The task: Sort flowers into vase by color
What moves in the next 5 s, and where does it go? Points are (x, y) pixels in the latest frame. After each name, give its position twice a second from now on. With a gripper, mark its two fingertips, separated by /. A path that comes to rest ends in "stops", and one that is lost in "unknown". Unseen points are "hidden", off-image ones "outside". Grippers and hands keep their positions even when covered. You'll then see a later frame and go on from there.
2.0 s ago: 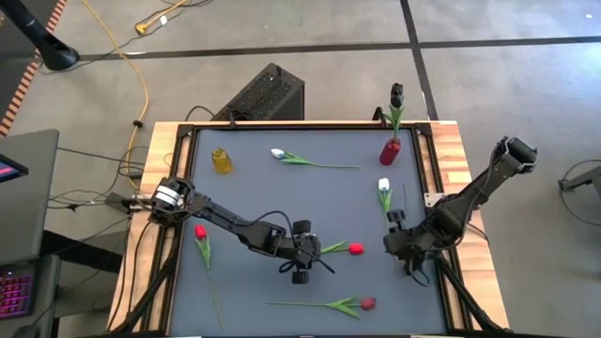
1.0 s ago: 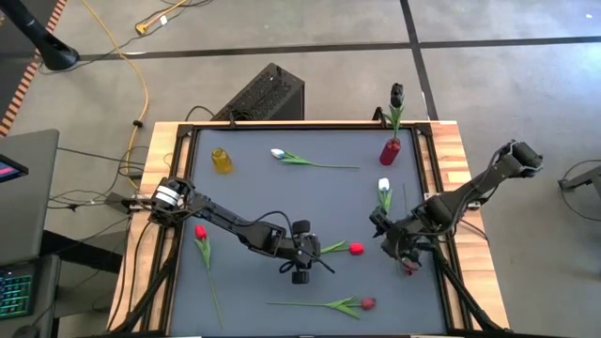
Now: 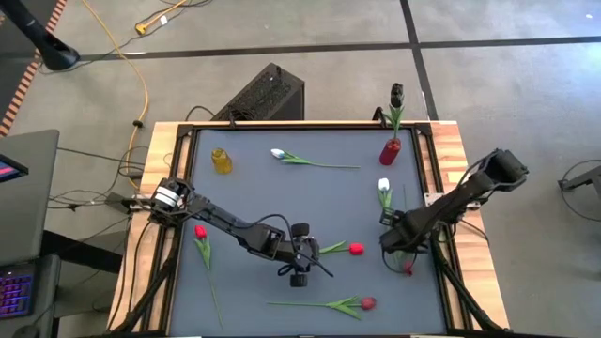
dark red tulip: (407, 240) (407, 240) (407, 241) (405, 247) (400, 261) (406, 250) (402, 192) (418, 141) (417, 118) stops
robot's right gripper: (413, 222)/(403, 218) (413, 229)/(404, 226) (409, 233)/(408, 233) (406, 240)/(406, 240) (406, 263)/(406, 263) (397, 257)/(397, 257) (385, 196)/(385, 196) (401, 137)/(401, 137) (408, 121)/(408, 121) stops

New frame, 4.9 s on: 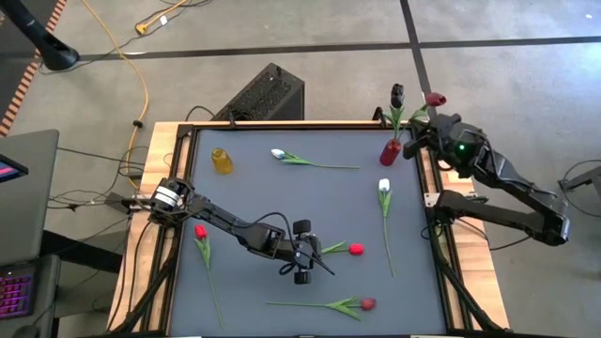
dark red tulip: (420, 116) (419, 117) (412, 123) (406, 128) (400, 134) (395, 137) stops
robot's left gripper: (321, 250)/(321, 259) (321, 250)/(321, 259) (320, 251)/(321, 260) (321, 251)/(321, 259) (321, 251)/(321, 259) (321, 251)/(321, 260) (321, 251)/(321, 260) (325, 264)/(324, 272) (315, 297)/(314, 306) (309, 303)/(307, 312) (303, 300)/(301, 309)
robot's right gripper: (409, 121)/(409, 121) (408, 123)/(408, 123) (406, 129)/(406, 129) (399, 135)/(400, 135) (397, 139)/(402, 137) (397, 145)/(407, 138) (395, 153)/(403, 145) (386, 181)/(389, 172) (385, 213)/(386, 202) (380, 225)/(381, 211) (376, 227)/(377, 213)

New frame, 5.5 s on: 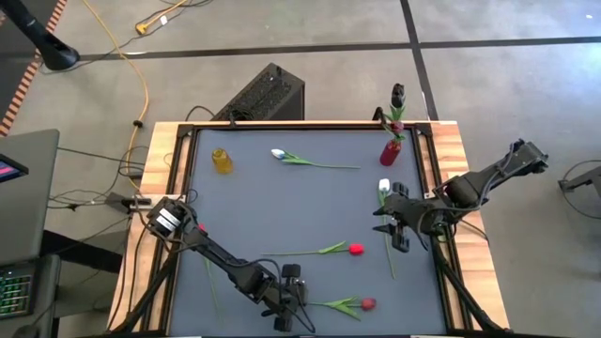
dark red tulip: (333, 305) (345, 287) (351, 292) (359, 305) (354, 273) (349, 242) (347, 222) (349, 219) (350, 216) (353, 209) (376, 177)
robot's left gripper: (303, 302)/(303, 302) (309, 276)/(309, 276) (308, 279)/(308, 279) (320, 278)/(320, 278) (311, 232)/(311, 232) (312, 231)/(312, 231) (317, 223)/(317, 223) (317, 222)/(317, 222) (317, 220)/(317, 220) (317, 215)/(317, 221) (319, 201)/(320, 215)
robot's right gripper: (374, 229)/(375, 215) (380, 245)/(375, 229) (389, 254)/(381, 237) (383, 254)/(375, 237) (355, 240)/(350, 222) (336, 241)/(330, 223) (327, 229)/(323, 211) (326, 227)/(322, 209) (325, 222)/(323, 214) (325, 217)/(325, 217) (363, 192)/(363, 191)

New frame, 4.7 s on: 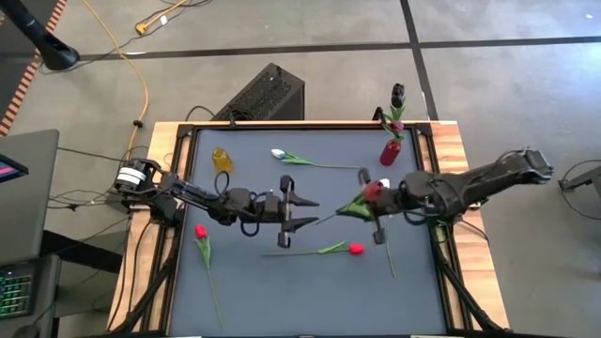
dark red tulip: (355, 206) (390, 159) (435, 123) (436, 114) (432, 112) (427, 111) (420, 115) (413, 119) stops
robot's right gripper: (337, 212)/(336, 212) (379, 175)/(379, 174) (415, 141)/(415, 140) (425, 122)/(425, 122) (417, 120)/(418, 120) (410, 121)/(411, 121) (407, 130)/(407, 129) (402, 135)/(403, 135) (401, 135)/(404, 134) (400, 137)/(408, 134) (397, 146)/(407, 140)

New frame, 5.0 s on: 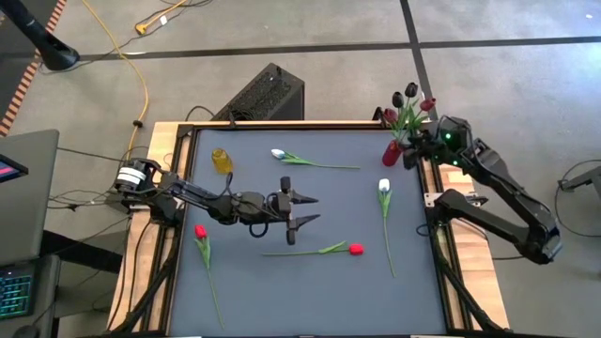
bright red tulip: (324, 250) (324, 250) (324, 250) (324, 250) (324, 250) (324, 250) (324, 250) (324, 250) (322, 249) (323, 237) (316, 215)
robot's left gripper: (318, 202)/(320, 215) (318, 204)/(319, 217) (317, 213)/(317, 225) (308, 235)/(306, 247) (314, 241)/(313, 253) (311, 239)/(310, 251) (311, 248)/(310, 260) (305, 251)/(305, 259) (306, 253)/(306, 254) (311, 238)/(311, 238) (304, 220)/(304, 220)
robot's right gripper: (397, 146)/(407, 140) (398, 170)/(407, 164) (395, 191)/(403, 185) (386, 208)/(392, 199) (373, 230)/(377, 217) (371, 240)/(373, 225) (370, 238)/(372, 223) (370, 238)/(372, 224) (371, 239)/(372, 224) (371, 239)/(372, 225) (375, 248)/(375, 233)

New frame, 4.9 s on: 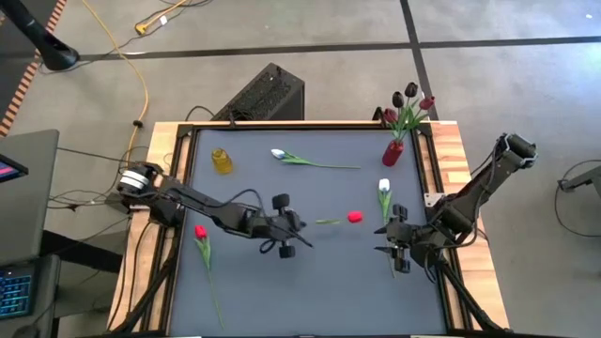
bright red tulip: (321, 223) (297, 184) (269, 146) (239, 126) (208, 107) (198, 98) (205, 97) (207, 97) (209, 95) (217, 94) (224, 100)
robot's left gripper: (305, 224)/(305, 224) (287, 198)/(287, 198) (266, 164)/(266, 164) (240, 127)/(240, 127) (215, 121)/(215, 121) (206, 120)/(206, 120) (208, 119)/(208, 119) (211, 117)/(211, 117) (211, 117)/(211, 117) (219, 115)/(219, 115) (224, 121)/(224, 121)
robot's right gripper: (375, 248)/(375, 233) (372, 244)/(373, 229) (371, 244)/(372, 229) (371, 244)/(372, 229) (371, 244)/(372, 229) (368, 241)/(369, 226) (362, 240)/(364, 225) (359, 237)/(361, 222) stops

